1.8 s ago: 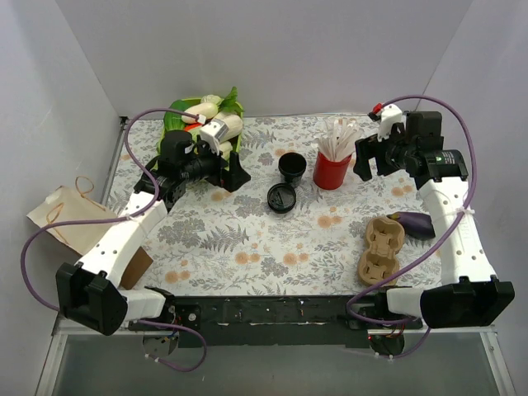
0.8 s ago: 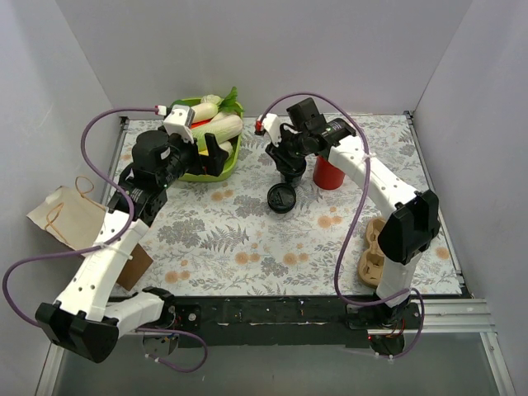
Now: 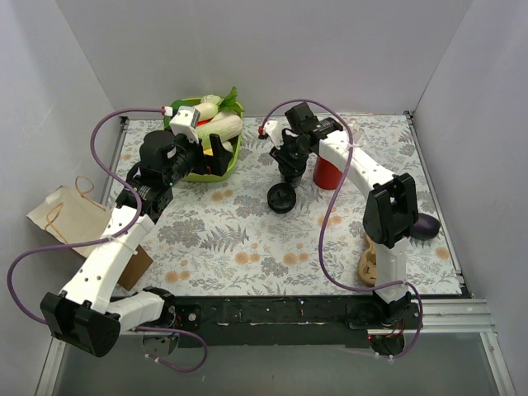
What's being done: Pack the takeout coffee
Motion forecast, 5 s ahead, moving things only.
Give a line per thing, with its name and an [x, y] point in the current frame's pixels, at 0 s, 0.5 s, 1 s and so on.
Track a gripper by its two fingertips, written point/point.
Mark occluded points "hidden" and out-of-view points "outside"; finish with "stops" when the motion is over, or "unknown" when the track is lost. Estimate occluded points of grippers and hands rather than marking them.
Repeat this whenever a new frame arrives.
dark takeout coffee cup: [292, 167] [292, 167] [292, 167] [292, 167] [287, 167] [281, 165] [259, 182] [259, 226] [263, 236] stops
black takeout cup: [292, 171] [292, 171] [292, 171] [292, 171] [287, 171] [280, 172] hidden [280, 169] stops
robot's left gripper: [203, 147]/[232, 153] [204, 148]/[233, 153] [204, 148]/[233, 154] [205, 148]/[234, 153] [213, 168]/[240, 173] [224, 174]/[248, 178] [188, 137]/[221, 139] [179, 131]/[213, 134] [178, 138]/[212, 141] [189, 144]/[221, 150] [202, 176]/[228, 189]
robot's right gripper: [285, 173]/[289, 167] [285, 175]/[288, 170] [285, 175]/[286, 172] [286, 171]/[286, 171] [284, 169]/[284, 169] [280, 158]/[280, 158] [260, 166]/[260, 166] [263, 236]/[263, 236] [267, 247]/[267, 247] [272, 233]/[270, 229] [290, 180]/[291, 177]

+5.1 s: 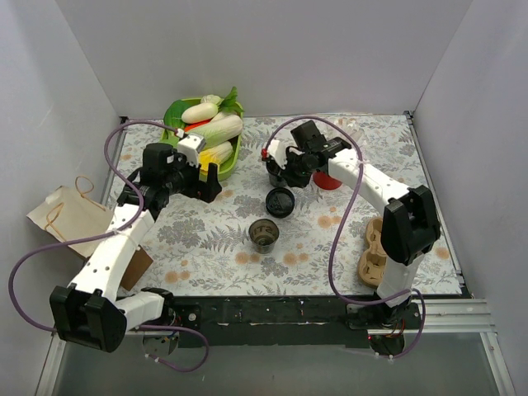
robot's left gripper: [196, 177]/[222, 188] [198, 180]/[224, 188] [198, 180]/[224, 187] [198, 180]/[224, 187] [199, 180]/[224, 187] [199, 180]/[224, 187] [199, 180]/[224, 187] [199, 180]/[224, 187] [199, 180]/[224, 187] [204, 181]/[228, 189] [231, 170]/[248, 182]
robot's right gripper: [289, 185]/[290, 182] [287, 188]/[288, 186] [288, 192]/[289, 190] [290, 195]/[291, 193] [291, 195]/[292, 194] [288, 192]/[290, 189] [290, 191]/[293, 188] [289, 192]/[291, 189] [290, 192]/[290, 191] [291, 182]/[291, 182] [283, 181]/[283, 181]

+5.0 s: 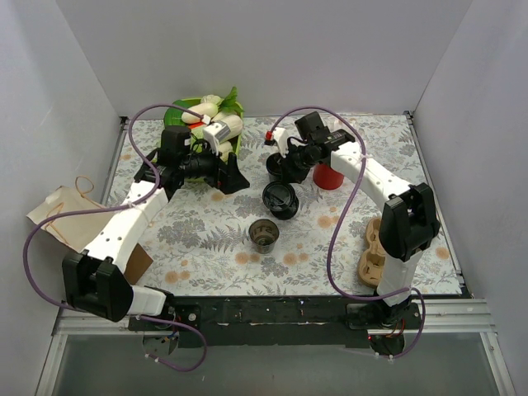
black plastic lid: [279, 196] [278, 200] [278, 202] [278, 203] [279, 203] [278, 202] [277, 201] [272, 190] [257, 193] [259, 210] [260, 219]
robot's left gripper: [233, 172]/[250, 184] [248, 190]/[263, 195] [257, 191]/[265, 192] [262, 193]/[265, 193] [263, 193]/[269, 193] [264, 193]/[269, 194] [267, 196]/[268, 196] [264, 183]/[265, 183] [248, 181]/[249, 182] [254, 198]/[254, 199] [254, 207]/[255, 208]
robot's right gripper: [283, 181]/[283, 181] [283, 186]/[283, 186] [283, 189]/[283, 189] [283, 189]/[283, 189] [283, 189]/[283, 189] [283, 187]/[283, 187] [282, 187]/[282, 187] [293, 177]/[299, 169] [291, 180]/[297, 171] [288, 199]/[293, 186] [288, 206]/[295, 194]

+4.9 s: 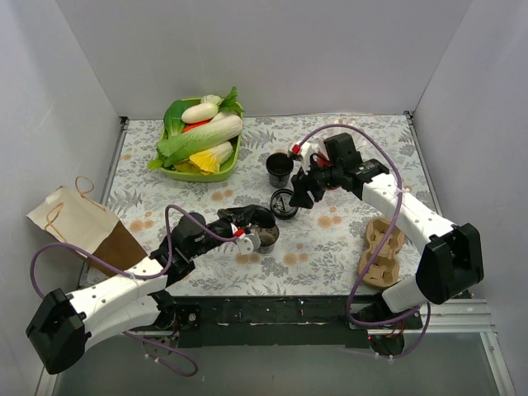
black plastic lid: [260, 218] [262, 226] [262, 230] [263, 232] [264, 233] [266, 232] [266, 232] [266, 232] [266, 234] [265, 236] [267, 242]
robot's left gripper: [254, 206]/[255, 207] [256, 215]/[257, 216] [256, 223]/[257, 225] [258, 226]/[258, 227] [257, 229]/[257, 231] [256, 233]/[257, 239] [255, 233]/[256, 243] [249, 213]/[263, 236] [233, 223]/[251, 243] [226, 216]/[246, 229] [237, 232]/[253, 245]
robot's right gripper: [289, 203]/[295, 190] [282, 212]/[290, 201] [276, 222]/[283, 212] [273, 227]/[281, 217] [271, 224]/[279, 214] [272, 224]/[279, 214] [270, 221]/[278, 210] [270, 222]/[278, 211] [265, 224]/[272, 212] [263, 227]/[269, 213] [263, 229]/[269, 215]

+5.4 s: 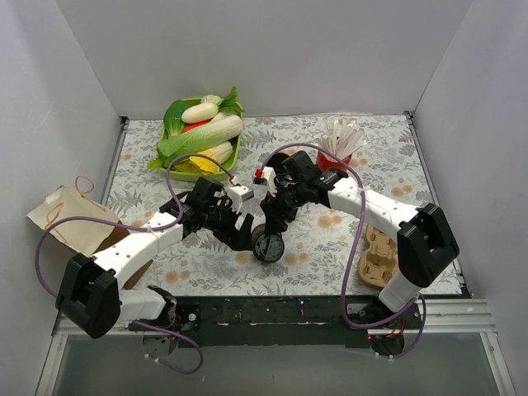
dark takeout coffee cup: [266, 240] [266, 240] [266, 240] [266, 240] [266, 240] [266, 238] [262, 229] [247, 224] [226, 231] [209, 242] [205, 253]
black plastic lid: [269, 247] [270, 276] [272, 297] [272, 297] [274, 297] [267, 284] [261, 242] [277, 210] [292, 201] [302, 196] [301, 196]
robot's left gripper: [238, 235]/[253, 247] [239, 235]/[254, 247] [234, 223]/[252, 234] [227, 202]/[250, 206] [226, 202]/[249, 205] [224, 201]/[248, 204] [224, 187]/[248, 194] [229, 192]/[249, 204] [220, 191]/[233, 196] [212, 225]/[219, 228] [206, 233]/[212, 239]
robot's right gripper: [265, 232]/[270, 218] [265, 232]/[270, 219] [287, 245]/[283, 228] [295, 292]/[286, 284] [288, 303]/[279, 298] [282, 298]/[282, 298] [268, 243]/[268, 243] [279, 216]/[279, 216] [299, 203]/[299, 203] [302, 197]/[302, 197] [301, 196]/[301, 196]

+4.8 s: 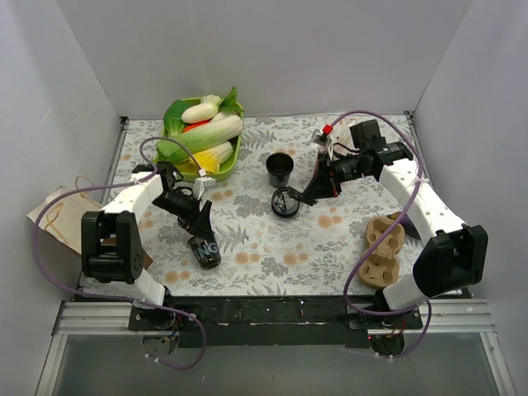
dark takeout coffee cup: [205, 251] [202, 255] [207, 236] [236, 213] [252, 225] [253, 226] [253, 223] stops
black plastic lid: [301, 196] [302, 198] [305, 195] [308, 187] [305, 194] [300, 202] [289, 202] [271, 205] [258, 212] stops
robot's left gripper: [207, 234]/[214, 240] [205, 239]/[212, 246] [213, 235]/[214, 235] [242, 210]/[243, 211] [262, 224]/[262, 225] [262, 226]/[263, 230] [259, 212]/[266, 227] [215, 168]/[240, 175] [227, 204]/[247, 213] [235, 203]/[253, 213] [234, 213]/[252, 222]
robot's right gripper: [301, 197]/[301, 197] [301, 195]/[301, 195] [303, 200]/[303, 200] [306, 182]/[306, 182] [303, 194]/[303, 194] [299, 196]/[299, 196] [297, 200]/[297, 200] [264, 200]/[264, 200] [258, 203]/[258, 203] stops

